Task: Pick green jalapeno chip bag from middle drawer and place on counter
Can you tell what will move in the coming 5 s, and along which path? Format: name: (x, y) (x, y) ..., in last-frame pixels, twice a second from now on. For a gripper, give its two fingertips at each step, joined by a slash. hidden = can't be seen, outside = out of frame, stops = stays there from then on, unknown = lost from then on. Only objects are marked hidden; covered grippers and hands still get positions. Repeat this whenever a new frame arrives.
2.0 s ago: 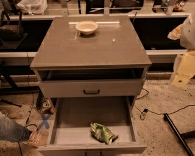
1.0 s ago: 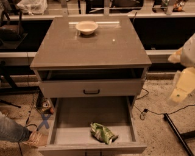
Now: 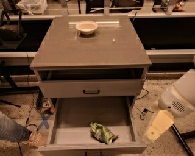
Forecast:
robot gripper: (147, 141)/(153, 106) (147, 145)/(152, 110) (134, 142)/(144, 112) (119, 137)/(134, 115) (111, 136)/(128, 116) (104, 134)/(121, 118) (97, 134)/(116, 122) (95, 132)/(113, 127) (92, 132)/(112, 130) (93, 134)/(115, 133) (97, 135)/(114, 134)

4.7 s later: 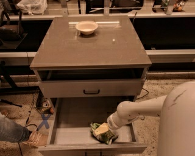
green jalapeno chip bag: (103, 133) (103, 133) (102, 132) (99, 129) (99, 122) (106, 118) (110, 118) (113, 114) (121, 105) (131, 97) (135, 91)
robot gripper: (94, 134)/(116, 133) (99, 135)/(114, 134) (102, 133)/(110, 132) (101, 130)/(105, 127) (103, 124)/(106, 121) (110, 121)/(113, 118) (114, 121)/(117, 118) (118, 118)/(121, 115) (127, 111)/(131, 107) (137, 104)/(141, 100) (141, 99)/(146, 95)

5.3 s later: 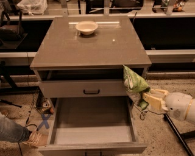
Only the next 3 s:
green jalapeno chip bag: (136, 87) (137, 66) (139, 46) (130, 36) (118, 32) (109, 37) (104, 55)
robot gripper: (143, 96)/(147, 91) (144, 74)/(149, 70) (146, 53)/(151, 48) (136, 43)/(142, 38) (125, 37)/(130, 34) (110, 36)/(122, 28) (92, 41)/(123, 21)

